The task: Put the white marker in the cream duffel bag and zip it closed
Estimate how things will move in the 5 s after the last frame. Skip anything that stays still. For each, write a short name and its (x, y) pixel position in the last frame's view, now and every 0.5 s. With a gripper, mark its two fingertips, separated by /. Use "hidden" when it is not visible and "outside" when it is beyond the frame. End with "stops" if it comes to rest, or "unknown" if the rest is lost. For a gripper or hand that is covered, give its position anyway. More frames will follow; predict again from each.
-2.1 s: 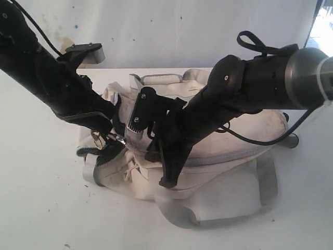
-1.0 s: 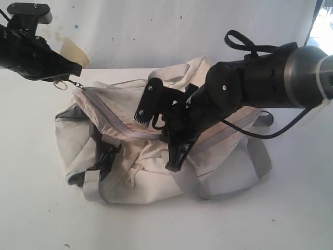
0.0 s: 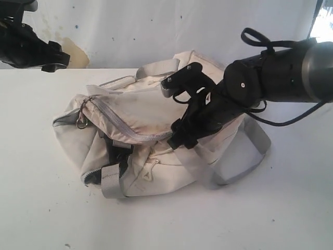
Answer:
robot's left gripper: (40, 58)/(72, 65) (59, 52)/(67, 52) (44, 92)/(44, 92) (4, 104)/(4, 104) outside outside outside outside outside outside outside
robot's right gripper: (176, 141)/(199, 123) (195, 111)/(219, 102) (247, 120)/(247, 120) (288, 136)/(288, 136) (311, 135)/(311, 135) (319, 135)/(319, 135) (318, 136)/(318, 136) (322, 124)/(322, 124) outside outside outside

